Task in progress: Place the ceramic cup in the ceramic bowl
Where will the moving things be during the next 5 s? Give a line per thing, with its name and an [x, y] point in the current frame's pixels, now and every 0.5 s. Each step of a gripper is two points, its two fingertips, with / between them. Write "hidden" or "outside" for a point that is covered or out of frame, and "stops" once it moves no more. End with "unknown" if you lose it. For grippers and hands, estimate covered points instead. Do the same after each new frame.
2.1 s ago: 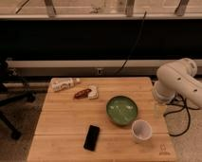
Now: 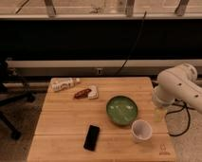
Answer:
white ceramic cup: [141, 131] [141, 131] [141, 131] [141, 131] [141, 131] [142, 131] [142, 131] [145, 129] [147, 127] [147, 123] [146, 120]
robot's right gripper: [156, 121]/[149, 98] [156, 123]/[147, 100] [154, 124]/[146, 101] [149, 126]/[143, 104] [148, 129]/[144, 107] [147, 131]/[144, 110] [145, 130]/[143, 116] [144, 125]/[144, 123] [145, 120]/[145, 118] [144, 117]/[144, 115] [144, 114]/[143, 112]

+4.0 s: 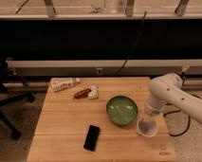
white ceramic cup: [147, 127] [147, 123] [146, 120] [141, 116] [138, 114] [134, 113] [131, 113] [128, 112] [125, 112] [124, 110] [122, 108]
robot's right gripper: [145, 120]/[145, 118] [144, 117]/[144, 115] [144, 114]/[143, 112] [139, 111]/[139, 109] [136, 109]/[135, 107] [132, 107]/[131, 106] [125, 106]/[124, 104] [124, 110]/[121, 103] [125, 115]/[118, 99] [124, 113]/[117, 97] [127, 108]/[120, 91]

